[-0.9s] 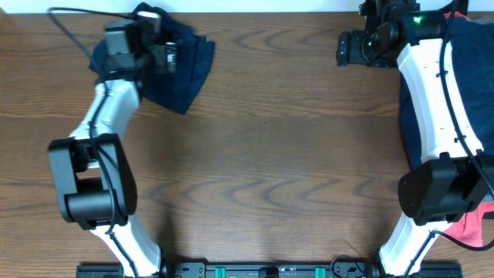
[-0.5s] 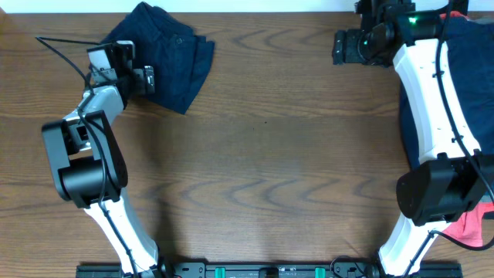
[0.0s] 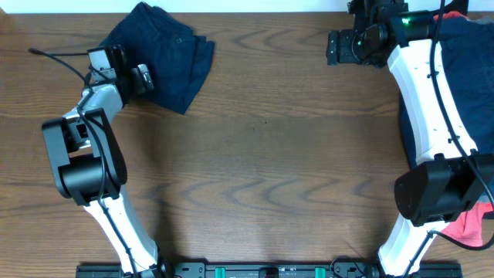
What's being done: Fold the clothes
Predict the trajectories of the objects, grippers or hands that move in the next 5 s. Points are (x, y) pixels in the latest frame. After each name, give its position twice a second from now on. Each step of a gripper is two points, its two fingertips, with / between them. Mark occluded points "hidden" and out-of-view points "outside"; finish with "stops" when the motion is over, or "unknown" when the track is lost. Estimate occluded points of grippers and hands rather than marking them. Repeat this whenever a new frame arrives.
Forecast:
robot's left gripper: (117, 87)/(146, 77) (116, 97)/(142, 79) (103, 95)/(133, 76) (96, 95)/(129, 75) stops
robot's right gripper: (328, 53)/(362, 53) (327, 49)/(362, 50) (319, 53)/(358, 46) (303, 70)/(343, 54) (294, 67)/(336, 55) (334, 47)/(385, 32) (356, 133)/(401, 127) (347, 159)/(388, 153) stops

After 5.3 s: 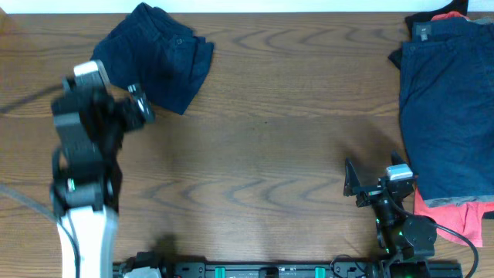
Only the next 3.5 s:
robot's left gripper: (100, 98)/(142, 87) (116, 154)/(157, 147) (127, 161)/(166, 156) stops

